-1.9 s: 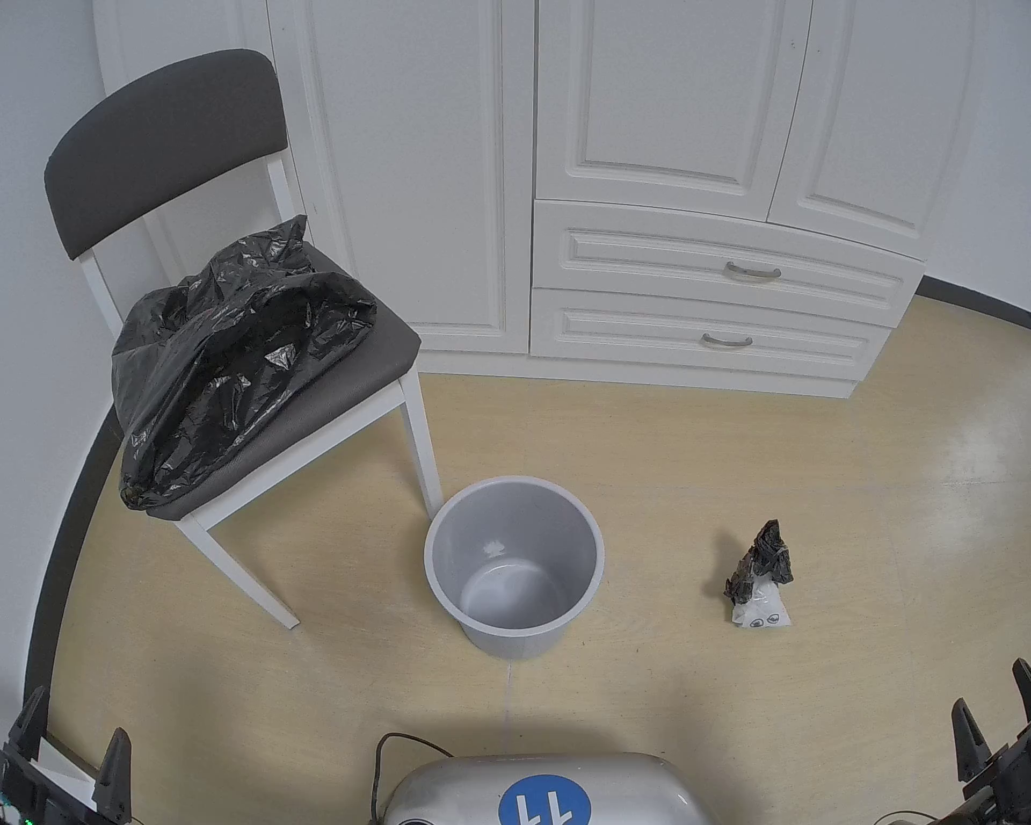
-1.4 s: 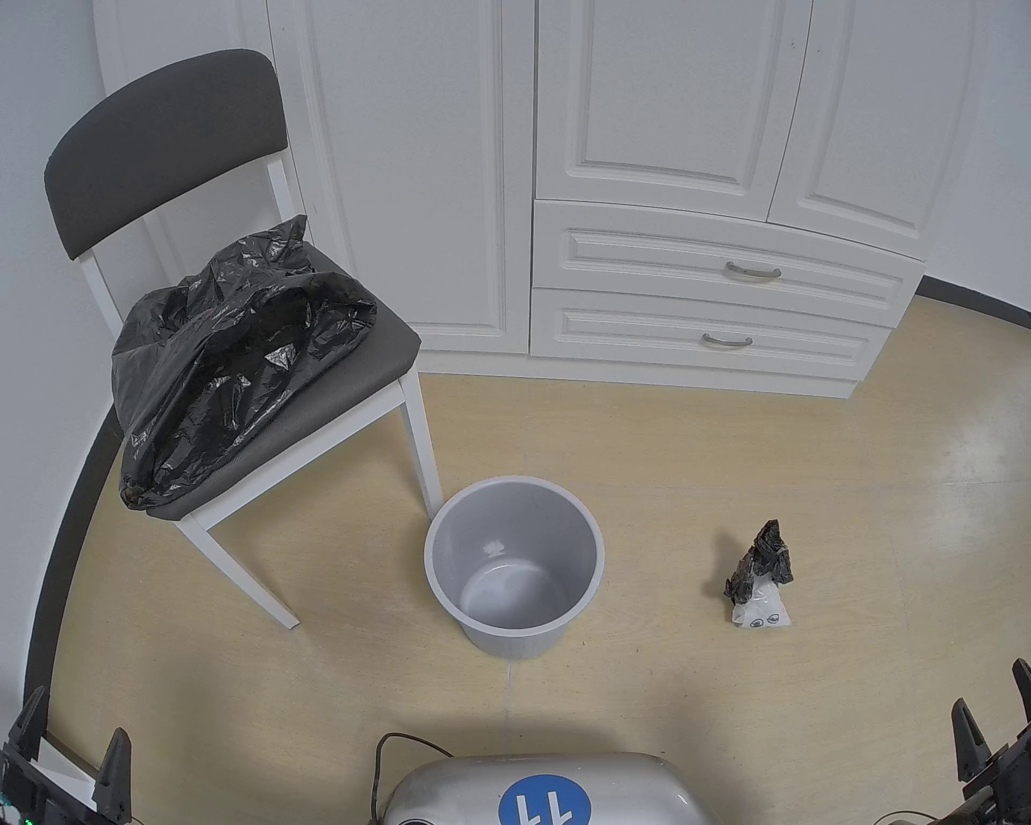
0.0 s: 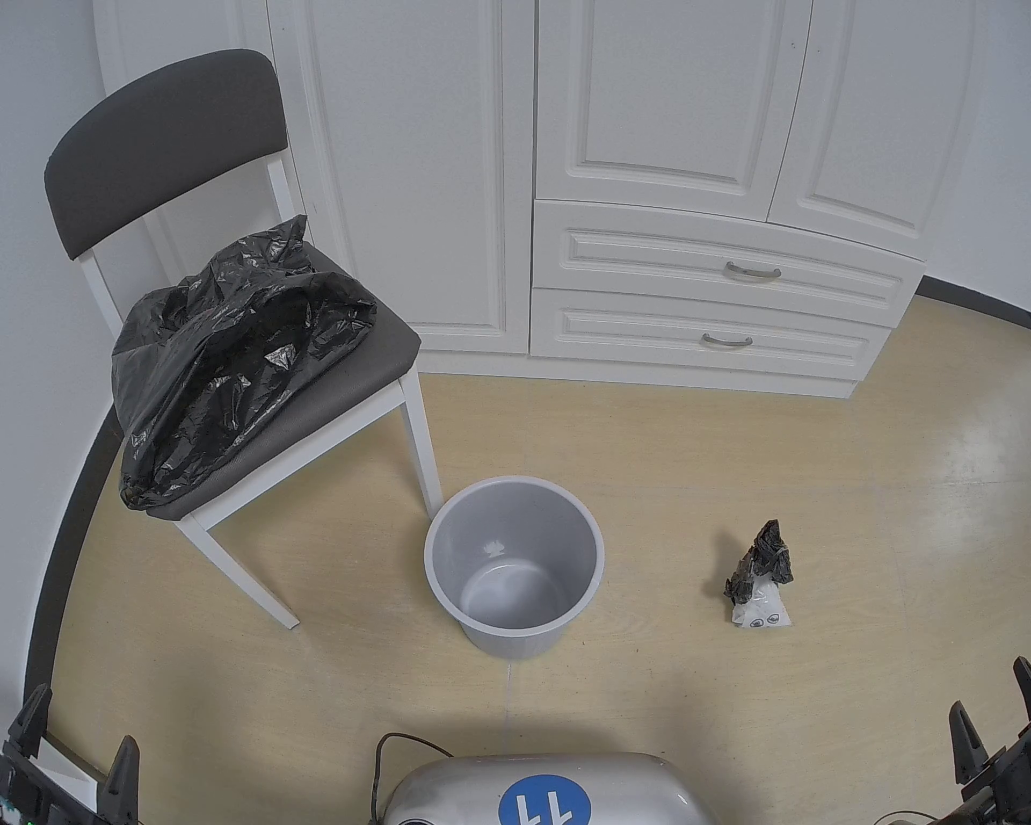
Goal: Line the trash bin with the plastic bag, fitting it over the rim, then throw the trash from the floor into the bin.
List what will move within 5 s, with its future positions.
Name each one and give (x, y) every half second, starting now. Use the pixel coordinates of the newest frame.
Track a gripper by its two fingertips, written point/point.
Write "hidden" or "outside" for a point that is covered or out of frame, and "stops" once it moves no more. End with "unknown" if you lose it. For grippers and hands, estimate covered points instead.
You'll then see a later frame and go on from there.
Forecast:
black plastic bag: (235, 361) (235, 361) (235, 361) (235, 361) (235, 361) (235, 361) (235, 361) (235, 361) (236, 359) (247, 359) (272, 363)
robot's left gripper: (49, 689)/(129, 737) outside/(48, 683) outside/(43, 650) (10, 523)/(87, 550) (41, 449)/(122, 475) (82, 412)/(159, 440) (106, 390)/(179, 413) (109, 373)/(179, 397) (139, 385)/(143, 386) (155, 377)/(159, 378) (197, 366)/(202, 366)
robot's right gripper: (957, 705)/(1016, 663) (960, 702)/(1017, 662) (1016, 646)/outside (981, 536)/outside (939, 431)/(984, 436) (932, 391)/(970, 409) (932, 383)/(970, 403) (937, 379)/(974, 400) (939, 385)/(976, 403) (927, 419)/(972, 422) (908, 455)/(968, 441)

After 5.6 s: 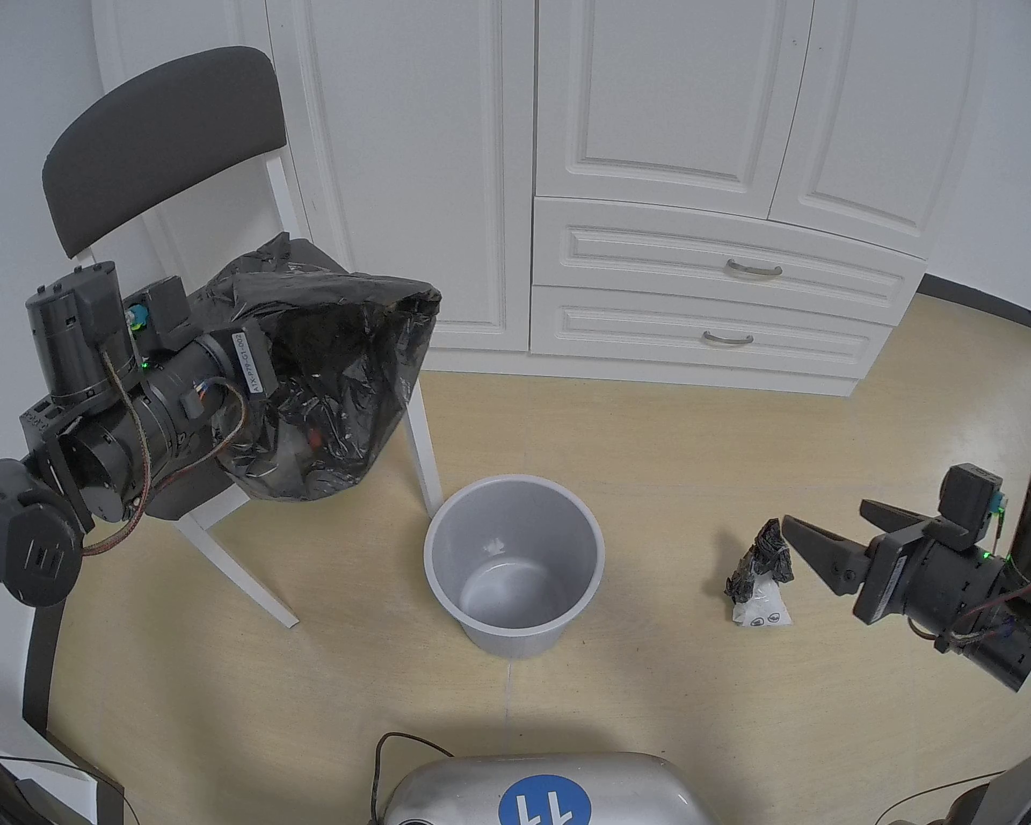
black plastic bag: (301, 367) (351, 369) (400, 370) (444, 382) (480, 409) (495, 422) (510, 434) (513, 435) (500, 420) stops
robot's left gripper: (258, 318)/(263, 317) (306, 267)/(312, 265) (344, 252)/(350, 250) (374, 236)/(380, 234) (413, 268)/(421, 266) (400, 225)/(407, 222) (421, 265)/(428, 265) (396, 237)/(403, 236) (397, 230)/(404, 229) stops
robot's right gripper: (788, 521)/(862, 506) (698, 543)/(783, 530) (674, 564)/(761, 549) (665, 527)/(748, 531) (663, 504)/(744, 518) (664, 546)/(748, 550) (679, 512)/(760, 523) (688, 547)/(772, 548) (691, 547)/(774, 547) (684, 551)/(766, 550) (724, 555)/(728, 555)

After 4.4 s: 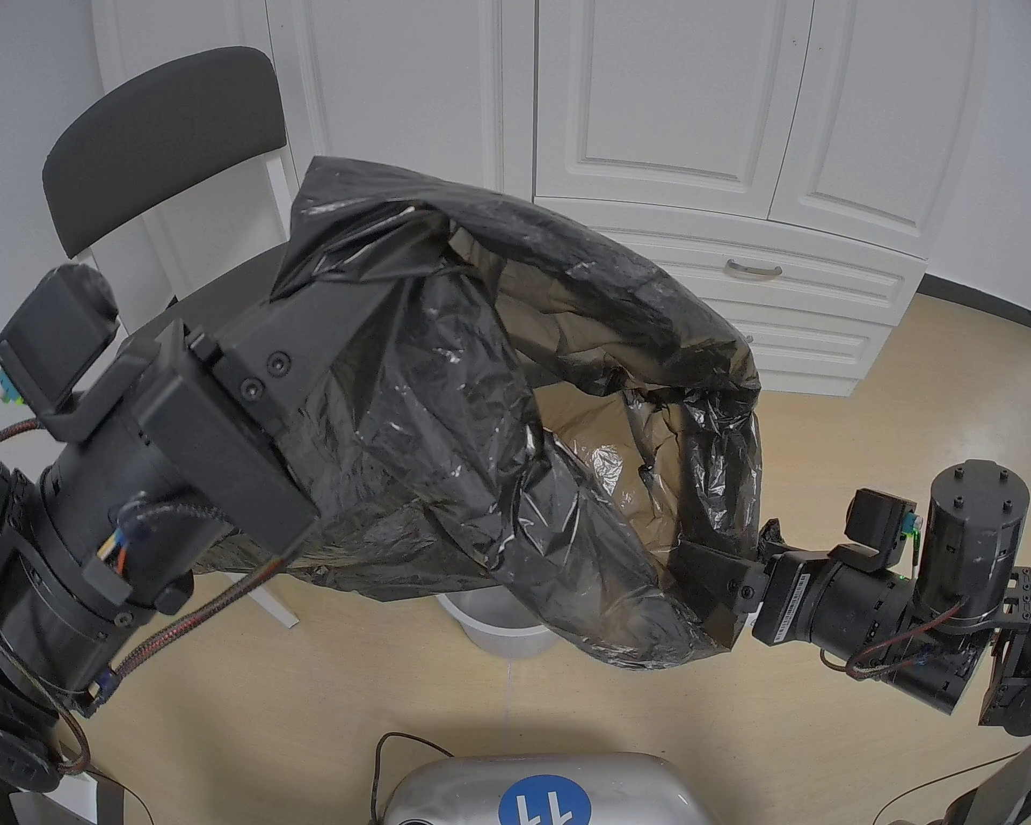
black plastic bag: (495, 412) (498, 417) (514, 421) (542, 456) (571, 491) (583, 507) (570, 508) (567, 501) (570, 483) (574, 463) (573, 477)
robot's left gripper: (402, 231)/(409, 230) (405, 229)/(411, 229) (416, 249)/(423, 248) (480, 469)/(487, 471) (433, 475)/(438, 476) (383, 443)/(388, 444) (358, 426)/(363, 427) (353, 417)/(358, 418) (347, 403)/(352, 403) (379, 359)/(384, 360) (487, 422)/(493, 424)
robot's right gripper: (685, 548)/(767, 549) (722, 555)/(729, 555) (740, 528)/(744, 528) (828, 429)/(832, 430) (790, 506)/(794, 506) (788, 561)/(793, 560) (798, 562)/(803, 561) (806, 558)/(810, 558) (814, 546)/(818, 545) (801, 509)/(805, 508) (777, 472)/(781, 471)

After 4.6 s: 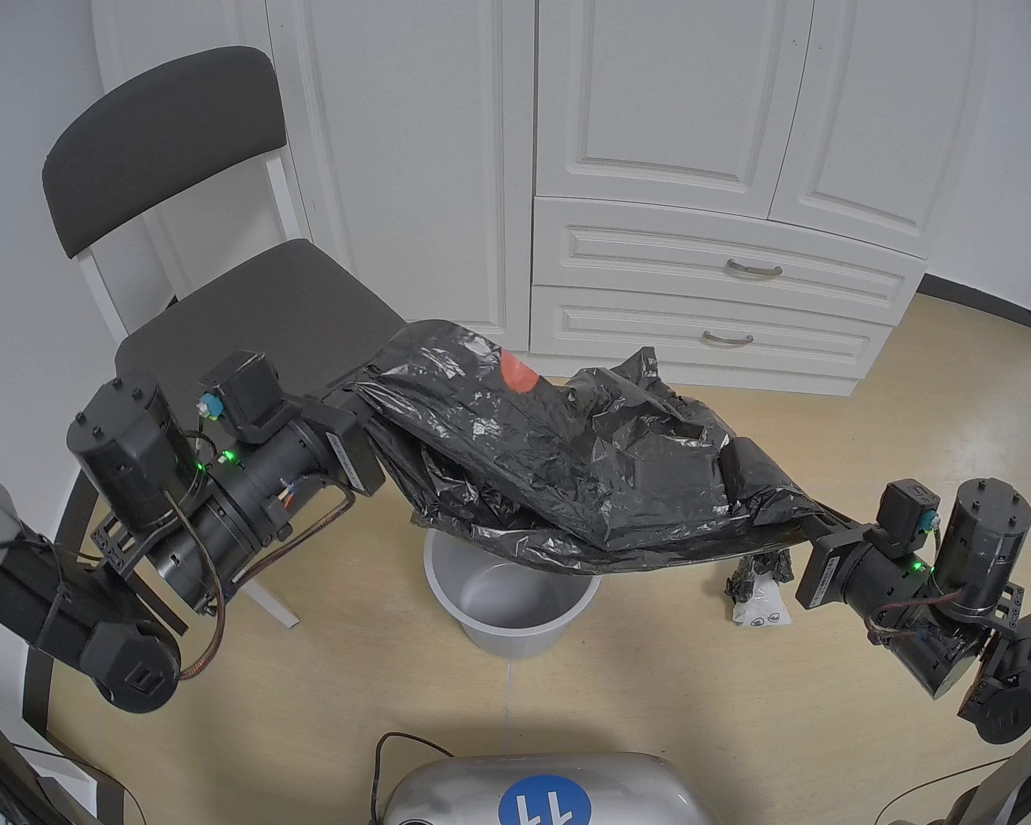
black plastic bag: (575, 459) (572, 481) (569, 503) (567, 522) (568, 530) (606, 534) (552, 519) (496, 474) (500, 502) (478, 526) (463, 549)
robot's left gripper: (391, 359)/(396, 360) (501, 435)/(507, 437) (519, 451)/(525, 453) (531, 449)/(537, 450) (543, 446)/(549, 447) (573, 463)/(579, 464) (525, 420)/(530, 421) (473, 342)/(479, 342) (492, 365)/(498, 365) (449, 427)/(455, 429) (446, 443)/(452, 445)
robot's right gripper: (800, 505)/(804, 504) (768, 460)/(772, 460) (665, 498)/(669, 497) (650, 511)/(655, 511) (642, 521)/(647, 521) (645, 473)/(650, 475) (597, 504)/(602, 506) (585, 521)/(590, 523) (574, 580)/(578, 581) (553, 609)/(558, 610) (556, 624)/(561, 625)

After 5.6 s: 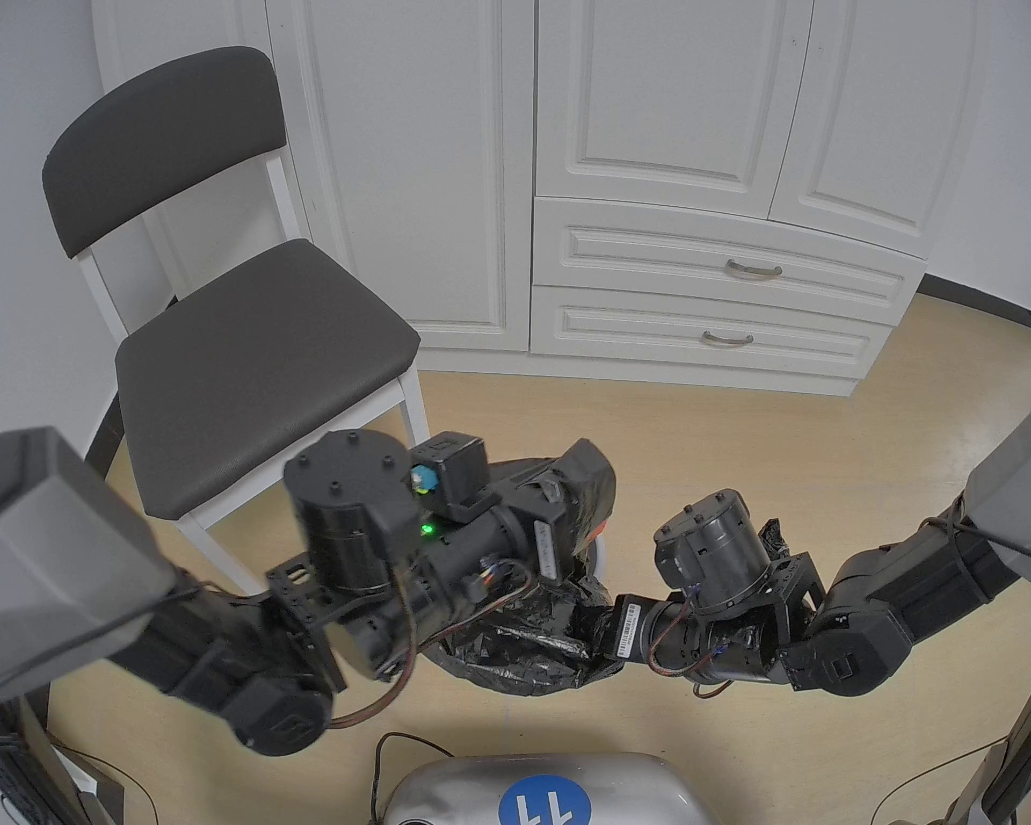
black plastic bag: (519, 577) (528, 543) (548, 543) (550, 539) (553, 534) (556, 530) (553, 526) stops
robot's left gripper: (565, 465)/(571, 466) (636, 435)/(641, 435) (645, 433)/(649, 432) (651, 423)/(655, 422) (635, 416)/(638, 415) (623, 390)/(627, 389) (622, 386)/(626, 385) (624, 385)/(628, 384) (622, 381)/(626, 380) (627, 384)/(631, 383) (622, 375)/(626, 374)
robot's right gripper: (618, 630)/(622, 631) (687, 597)/(691, 598) (718, 575)/(721, 576) (715, 571)/(719, 572) (674, 601)/(689, 602) (693, 601)/(770, 598) (695, 599)/(767, 601) (682, 599)/(749, 605) (667, 579)/(730, 591) (665, 565)/(727, 581) (662, 582)/(722, 598)

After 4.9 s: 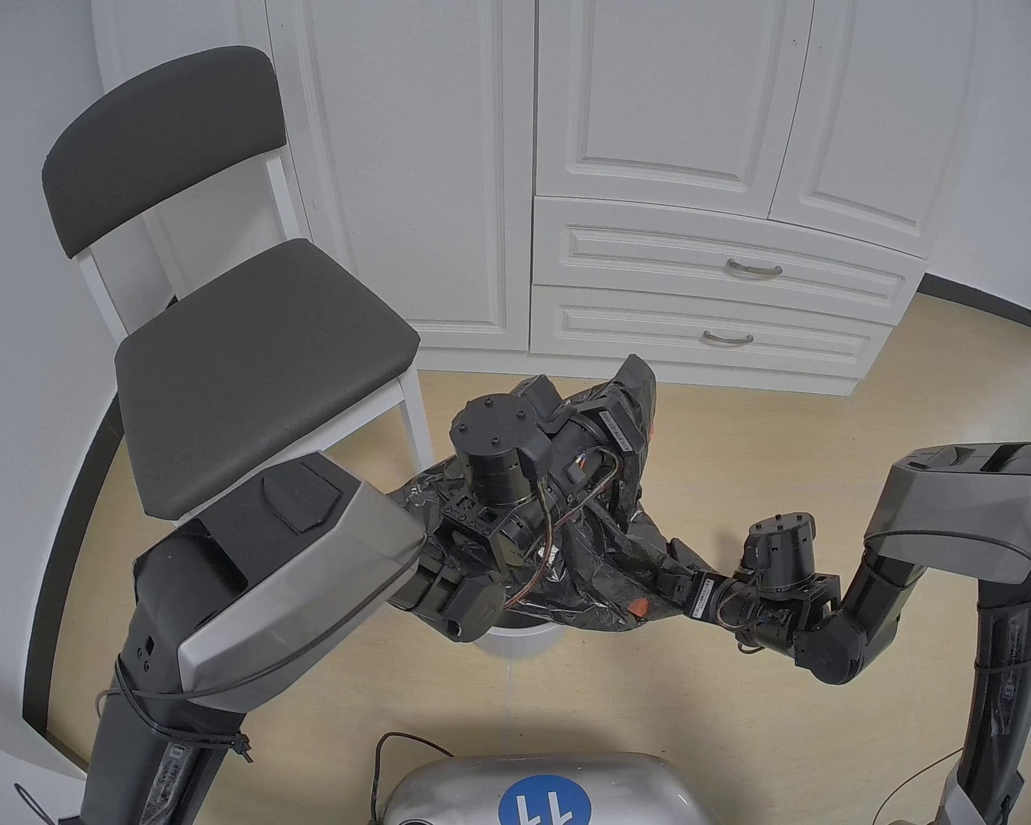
black plastic bag: (549, 520) (548, 512) (547, 505) (547, 497) (546, 490) (561, 482) (566, 479) (581, 446) (574, 468) (557, 498) (536, 508)
robot's left gripper: (624, 378)/(628, 377) (617, 367)/(621, 366) (586, 350)/(590, 349) (532, 323)/(536, 322) (531, 334)/(535, 332) (554, 342)/(557, 341) (563, 350)/(566, 349) (573, 285)/(577, 283) (554, 332)/(558, 330) (494, 380)/(498, 378) (397, 395)/(400, 393)
robot's right gripper: (663, 580)/(724, 596) (690, 586)/(693, 587) (711, 518)/(714, 519) (723, 462)/(726, 464) (725, 420)/(727, 423) (708, 470)/(710, 472) (691, 470)/(693, 472) (711, 424)/(714, 425) (674, 475)/(677, 476) (638, 463)/(641, 464) (506, 534)/(510, 534)

